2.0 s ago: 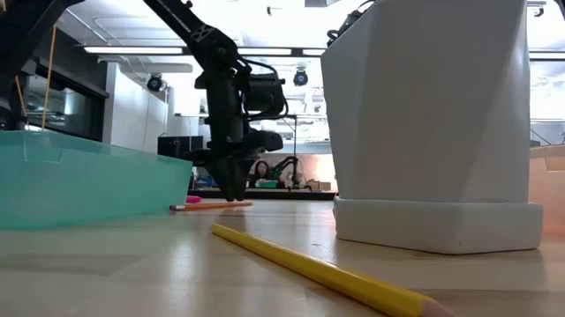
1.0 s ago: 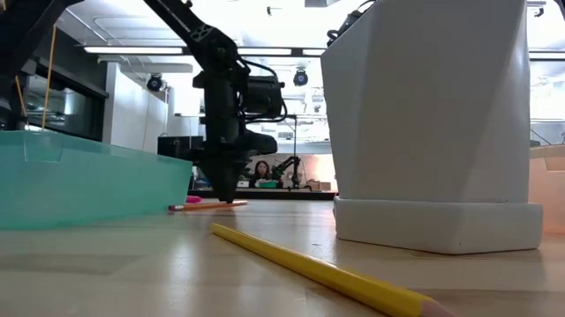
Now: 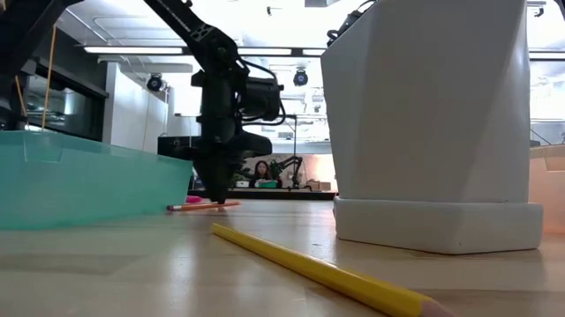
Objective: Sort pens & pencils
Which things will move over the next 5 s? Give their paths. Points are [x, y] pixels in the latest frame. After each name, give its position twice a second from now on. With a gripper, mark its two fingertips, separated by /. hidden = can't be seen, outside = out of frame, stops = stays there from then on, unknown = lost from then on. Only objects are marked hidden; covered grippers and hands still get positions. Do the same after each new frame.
orange pencil: [204, 206] [207, 206] [206, 206] [206, 206] [206, 206] [211, 201] [237, 176] [263, 151] [287, 122] [301, 80] [315, 38]
robot's left gripper: [216, 201]/[220, 201] [219, 201]/[224, 201] [211, 201]/[220, 201] [212, 202]/[220, 202] [212, 205]/[217, 205] [217, 202]/[221, 202] [242, 186]/[242, 186] [282, 141]/[282, 141] [291, 116]/[291, 116] [312, 45]/[312, 45] [320, 11]/[320, 10]
robot's right gripper: [321, 103]/[324, 108] [321, 103]/[324, 108] [321, 103]/[324, 108] [321, 103]/[324, 108] [320, 102]/[323, 108] [320, 102]/[323, 108] [321, 102]/[324, 108] [318, 98]/[320, 105] [323, 52]/[324, 61] [337, 27]/[336, 37] outside

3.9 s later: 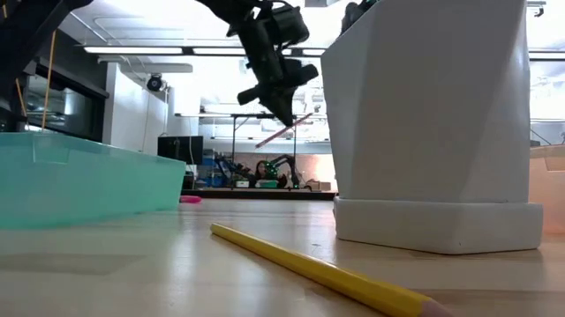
orange pencil: [284, 130] [298, 88] [313, 47] [324, 12] [326, 8] [327, 4] [328, 0] [328, 0] [329, 0] hidden hidden
robot's left gripper: [287, 123]/[288, 123] [310, 61]/[310, 61] [318, 15]/[318, 15] outside outside outside outside outside outside [293, 35]/[296, 33] [281, 17]/[282, 15]
robot's right gripper: [319, 63]/[321, 72] [336, 32]/[335, 43] outside outside outside outside outside outside outside [340, 9]/[340, 9] [354, 21]/[354, 21]

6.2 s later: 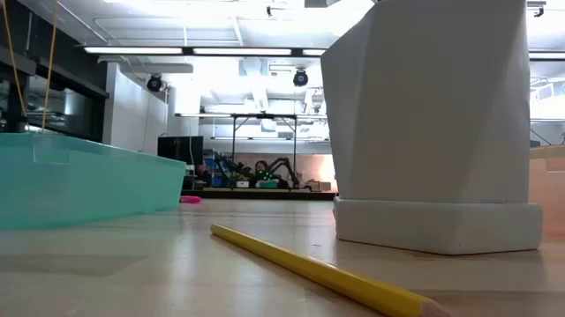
orange pencil: hidden hidden [540, 107] [542, 122] hidden hidden hidden hidden hidden hidden hidden
robot's left gripper: outside [197, 62]/[198, 57] [202, 87]/[204, 81] [203, 87]/[205, 82] [203, 87]/[205, 82] [201, 88]/[203, 83] [195, 95]/[198, 91] [176, 110]/[179, 108] [165, 120]/[166, 118] [162, 141]/[161, 140] [160, 167]/[157, 167]
robot's right gripper: [415, 34]/[415, 34] [445, 71]/[445, 71] [471, 105]/[471, 105] [476, 140]/[476, 140] [474, 164]/[474, 164] [452, 166]/[460, 176] [405, 135]/[411, 149] [375, 81]/[377, 95] [369, 69]/[372, 83] [362, 80]/[365, 92] [362, 81]/[365, 94]

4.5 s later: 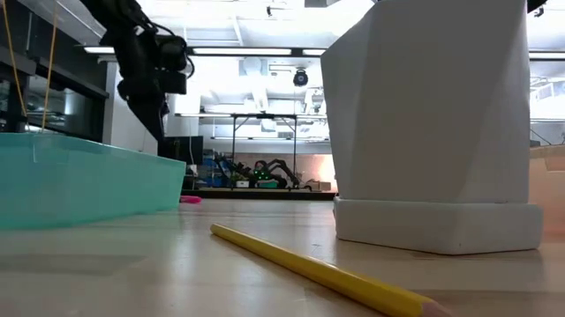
robot's left gripper: [162, 141]/[161, 140] [160, 167]/[157, 167] [169, 168]/[164, 168] [173, 183]/[167, 183] [169, 195]/[163, 194] [171, 196]/[165, 196] [173, 196]/[168, 196] [175, 196]/[169, 196] [174, 198]/[169, 198] stops

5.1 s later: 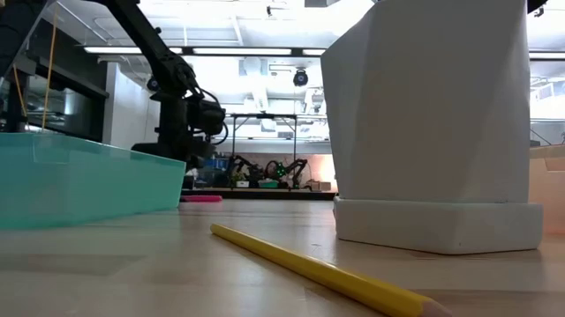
black pen: [171, 199] [185, 180] [218, 139] [265, 82] [304, 33] [315, 11] [328, 1] [332, 2] stops
robot's left gripper: [170, 198]/[169, 198] [182, 184]/[181, 184] [227, 141]/[227, 141] [284, 59]/[284, 58] [310, 7]/[310, 6] outside outside outside outside stops
robot's right gripper: [362, 85]/[366, 97] [362, 85]/[366, 97] [360, 82]/[363, 93] [351, 57]/[353, 70] [349, 36]/[348, 49] [350, 5]/[347, 20] outside/[348, 8] outside/[337, 12] outside/[324, 11] outside/[323, 8] [325, 3]/[325, 4]

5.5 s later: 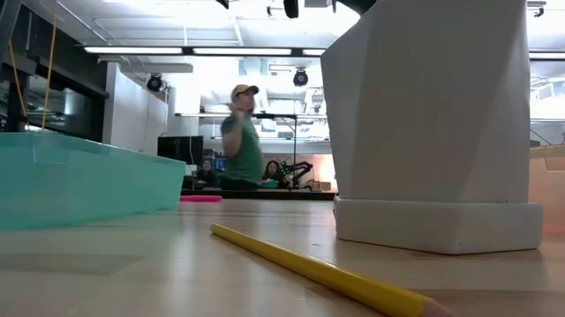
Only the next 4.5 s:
robot's right gripper: [325, 4]/[325, 4] [324, 2]/[324, 2] outside outside [374, 9]/[374, 9] [394, 19]/[394, 19] [413, 28]/[412, 28] [425, 51]/[425, 51] [442, 54]/[442, 54] [454, 62]/[454, 63]

